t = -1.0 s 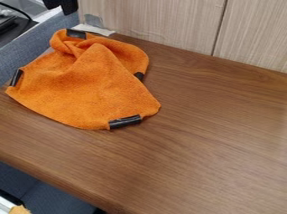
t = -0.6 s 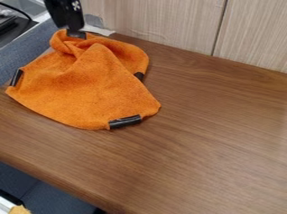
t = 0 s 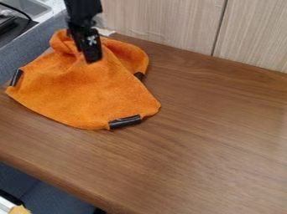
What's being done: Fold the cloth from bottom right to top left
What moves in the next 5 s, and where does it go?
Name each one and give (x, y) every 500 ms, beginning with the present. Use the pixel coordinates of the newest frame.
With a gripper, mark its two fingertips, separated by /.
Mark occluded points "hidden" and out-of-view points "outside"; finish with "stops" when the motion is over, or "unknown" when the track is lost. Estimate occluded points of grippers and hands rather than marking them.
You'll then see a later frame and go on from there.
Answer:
orange cloth with black tape: (85, 82) (85, 82) (85, 82) (85, 83) (86, 84) (88, 82) (90, 78) (91, 75) (89, 73) (89, 72) (87, 71)
black robot gripper: (94, 61)/(83, 49) (108, 95)/(102, 77) (120, 126)/(115, 106) (122, 135)/(118, 116) (122, 133)/(120, 123) (122, 113)/(120, 106) (121, 82)/(118, 76) (118, 57)/(115, 53) (107, 59)/(103, 58) (105, 66)/(100, 64) (105, 67)/(96, 61)

